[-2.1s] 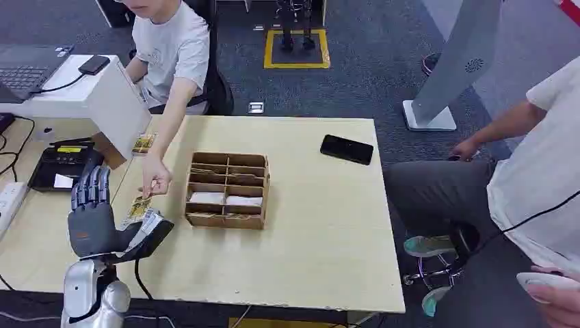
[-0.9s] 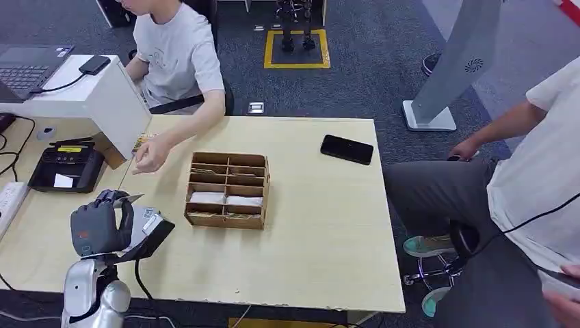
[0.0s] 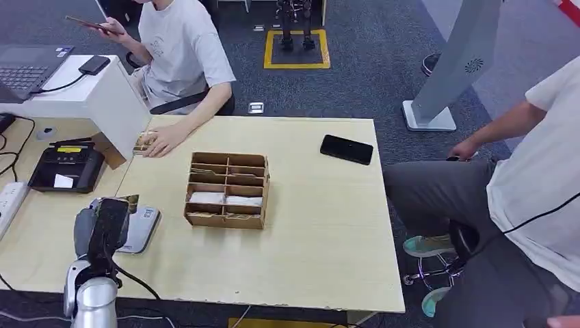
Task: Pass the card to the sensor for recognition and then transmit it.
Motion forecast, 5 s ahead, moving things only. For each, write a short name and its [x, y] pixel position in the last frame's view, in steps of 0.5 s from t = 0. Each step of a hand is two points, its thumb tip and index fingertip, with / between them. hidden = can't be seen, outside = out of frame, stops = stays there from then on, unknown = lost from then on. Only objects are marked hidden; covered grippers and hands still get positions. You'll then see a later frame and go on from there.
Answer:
yellow picture card: [121, 203] [111, 211] [111, 219] [112, 225] [119, 221] [124, 224] [127, 227] [129, 230] [129, 232] [118, 238] [113, 239]
thin dark smartphone: [94, 25] [96, 26] [96, 37] [95, 46] [89, 50] [94, 47] [97, 43] [101, 44] [101, 45] [104, 46] [110, 48]
white VR controller: hidden hidden hidden [505, 312] [490, 311] [483, 317] [480, 316] [475, 316] [469, 318] [467, 320] [482, 299]
robot hand: [121, 207]/[116, 199] [111, 216]/[106, 207] [111, 223]/[105, 214] [112, 228]/[105, 220] [118, 225]/[111, 217] [123, 227]/[116, 219] [126, 230]/[118, 222] [127, 233]/[120, 226] [127, 235]/[119, 227] [117, 242]/[111, 235] [111, 243]/[105, 236]
card giver's left-side hand: [101, 24]/[89, 29] [101, 24]/[90, 29] [100, 33]/[92, 40] [100, 39]/[90, 48] [106, 34]/[76, 48] [102, 32]/[80, 44] [96, 38]/[90, 44] [100, 39]/[95, 45] [100, 40]/[95, 46] [101, 41]/[97, 47] [103, 42]/[102, 49]
operator's right-side hand with watch: [549, 321]/[548, 327] outside outside [498, 296]/[480, 320] [481, 294]/[468, 318] [475, 304]/[465, 326] [472, 303]/[460, 325] [466, 303]/[456, 325] [459, 307]/[454, 326] [456, 311]/[452, 327] [477, 286]/[457, 305]

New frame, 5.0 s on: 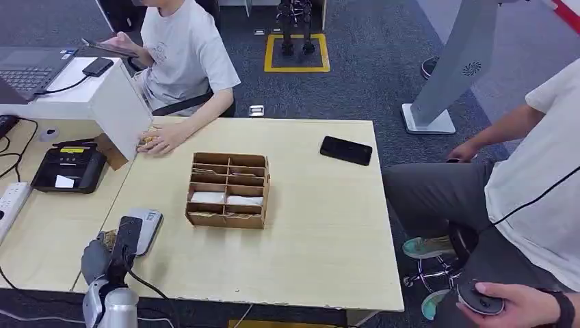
yellow picture card: [113, 239] [109, 215] [77, 166] [60, 125] [74, 112] [116, 121] [145, 130] [150, 137] stops
thin dark smartphone: [110, 48] [112, 45] [111, 43] hidden hidden hidden hidden [85, 38] [91, 33] [93, 38] [93, 48]
white VR controller: [482, 299] [541, 234] [534, 174] [486, 164] [492, 157] [519, 148] [527, 145] [505, 150] [491, 151] [485, 150] [485, 150]
robot hand: [111, 243]/[105, 236] [109, 218]/[98, 212] [82, 168]/[69, 165] [64, 128]/[47, 124] [72, 117]/[44, 98] [97, 135]/[58, 88] [118, 150]/[76, 85] [161, 167]/[134, 103] [226, 194]/[227, 144] [248, 213]/[266, 170] [246, 215]/[263, 171]
card giver's right-side hand: [143, 135]/[138, 148] [145, 134]/[140, 147] [144, 124]/[141, 138] [114, 106]/[113, 119] [88, 102]/[83, 114] [121, 112]/[117, 122] [145, 121]/[142, 130] [150, 127]/[146, 138] [148, 129]/[142, 143] stops
card giver's left-side hand: [103, 42]/[102, 49] [107, 39]/[106, 46] [107, 39]/[105, 45] outside outside outside outside [94, 25]/[74, 38] [103, 21]/[81, 35] [106, 26]/[82, 38] [111, 35]/[78, 46]
operator's right-side hand with watch: [477, 286]/[457, 305] [539, 226]/[508, 233] [514, 169]/[502, 180] [462, 156]/[454, 179] [469, 148]/[462, 172] [496, 136]/[491, 160] [507, 129]/[503, 152] [492, 132]/[489, 153] [476, 138]/[475, 158] [467, 142]/[468, 163] [466, 142]/[467, 164]

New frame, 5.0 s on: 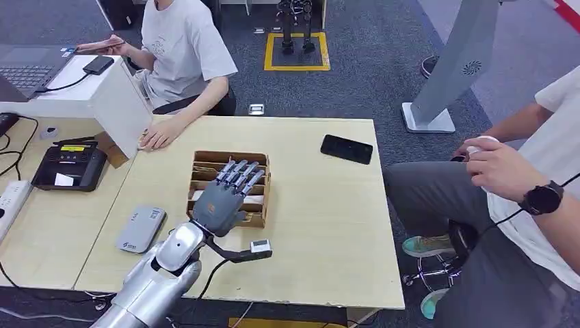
green and yellow picture card: [208, 172] [208, 172] [208, 172] [208, 172] [208, 172] hidden hidden hidden hidden [205, 185] [204, 185]
wooden compartment organizer: [229, 188] [229, 188] [229, 188] [229, 188] [229, 188] [229, 188] [229, 188] [228, 192] [226, 197] [224, 202] [224, 203]
white VR controller: [485, 150] [487, 142] [486, 142] [485, 139] [485, 134] [485, 133] [486, 133] [496, 132] [508, 130] [521, 129] [525, 126]
robot hand: [246, 215]/[263, 171] [245, 213]/[262, 169] [245, 209]/[261, 165] [246, 208]/[260, 161] [248, 208]/[262, 161] [246, 204]/[259, 156] [242, 198]/[252, 148] [228, 199]/[242, 150] [212, 202]/[230, 155] [196, 205]/[218, 159] [186, 204]/[211, 157]
card giver's right-side hand: [146, 131]/[140, 145] [146, 131]/[140, 145] [145, 129]/[140, 144] [152, 131]/[148, 143] [185, 143]/[186, 153] [198, 148]/[201, 157] [198, 148]/[201, 158] [195, 149]/[199, 158] [190, 150]/[196, 158] [186, 151]/[194, 158] [197, 156]/[212, 166]
operator's right-side hand with watch: [466, 142]/[467, 164] [467, 132]/[468, 155] [465, 132]/[465, 155] [464, 129]/[463, 152] [464, 125]/[460, 151] [465, 124]/[458, 151] [466, 126]/[457, 152] [477, 125]/[469, 150] [489, 123]/[484, 147] [501, 122]/[500, 144] [506, 119]/[506, 141]

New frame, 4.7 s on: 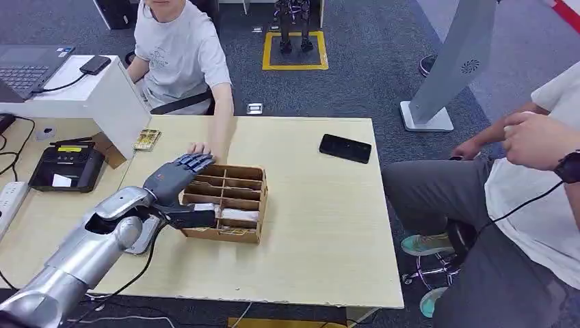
white VR controller: [523, 128] [526, 125] [522, 130] [519, 131] [517, 131] [513, 132] [508, 135] stops
robot hand: [192, 206]/[214, 160] [181, 203]/[209, 154] [172, 200]/[203, 149] [169, 203]/[200, 152] [169, 205]/[200, 155] [173, 207]/[202, 157] [177, 209]/[206, 159] [181, 210]/[209, 161] [182, 211]/[209, 163] [182, 211]/[209, 164] [185, 203]/[204, 172]
card giver's right-side hand: [189, 150]/[197, 158] [202, 160]/[222, 171] [204, 163]/[224, 171] [208, 166]/[221, 174] [209, 168]/[220, 175] [210, 169]/[221, 176] [210, 169]/[221, 177] [206, 155]/[217, 169] [201, 149]/[212, 166] [198, 150]/[210, 166] [198, 157]/[212, 170]
operator's right-side hand with watch: [504, 121]/[504, 142] [507, 119]/[507, 140] [503, 124]/[502, 145] [500, 125]/[500, 146] [498, 125]/[498, 145] [494, 126]/[494, 147] [489, 129]/[489, 149] stops

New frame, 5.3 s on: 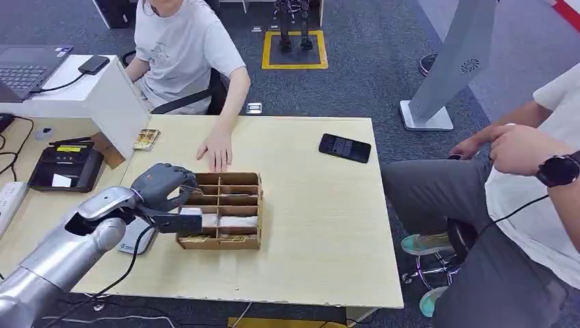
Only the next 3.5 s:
green and yellow picture card: [192, 190] [187, 193] [136, 141] [32, 26] [2, 5] hidden [89, 42] [121, 92]
white VR controller: [512, 136] [560, 100] hidden [556, 42] [491, 36] [504, 39] [518, 51] [521, 63]
robot hand: [189, 192]/[195, 184] [188, 194]/[194, 185] [140, 135]/[147, 130] [38, 23]/[43, 11] outside outside [77, 17]/[83, 5] [98, 16]/[108, 7]
card giver's right-side hand: [198, 158]/[212, 171] [198, 158]/[213, 173] [191, 147]/[204, 164] [160, 108]/[169, 129] [142, 98]/[148, 109] [111, 63]/[112, 73] [100, 57]/[96, 64] [125, 96]/[121, 102]
operator's right-side hand with watch: [491, 132]/[491, 153] [542, 95]/[548, 107] outside [542, 32]/[546, 51] [466, 14]/[467, 38] [481, 16]/[482, 40] [492, 28]/[497, 52] [490, 40]/[499, 65]
operator's left-side hand: [465, 159]/[450, 155] [463, 158]/[449, 154] [465, 157]/[451, 153] [471, 156]/[458, 149] [500, 157]/[488, 152] [518, 158]/[505, 153] [512, 158]/[499, 153] [506, 157]/[492, 152]

